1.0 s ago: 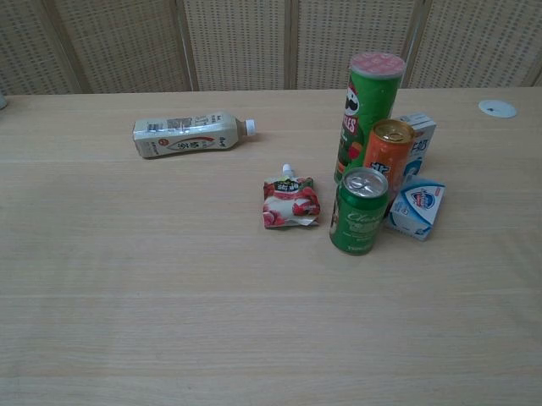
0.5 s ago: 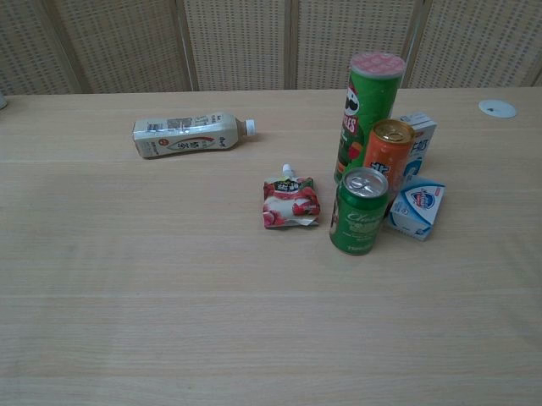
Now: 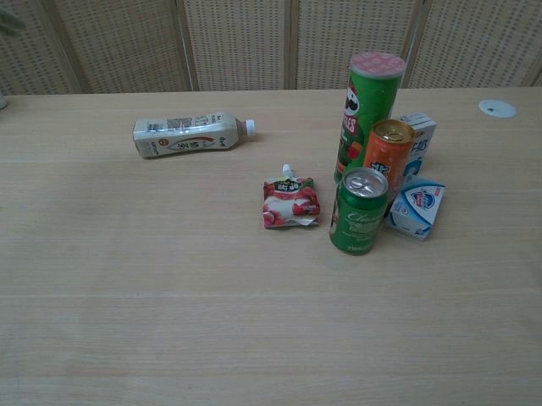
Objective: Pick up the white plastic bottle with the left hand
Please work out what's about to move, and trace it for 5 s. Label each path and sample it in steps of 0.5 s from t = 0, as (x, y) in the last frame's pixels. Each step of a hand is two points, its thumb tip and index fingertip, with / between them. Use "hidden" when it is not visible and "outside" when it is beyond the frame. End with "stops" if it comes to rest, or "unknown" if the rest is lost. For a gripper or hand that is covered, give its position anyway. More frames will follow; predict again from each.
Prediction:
white plastic bottle: (191, 135) (191, 135) (191, 135) (190, 138) (183, 151) (179, 157) (178, 158) (177, 159) (172, 163) (151, 161) (122, 88)
left robot hand: (0, 91)/(25, 27) (111, 115)/(126, 56) (181, 122)/(180, 81) (204, 149)/(203, 114) (188, 172)/(197, 136) (154, 170)/(174, 125) (161, 168)/(185, 114) (186, 184)/(213, 132) (179, 196)/(206, 148) (171, 179)/(188, 137) (165, 129)/(174, 74)

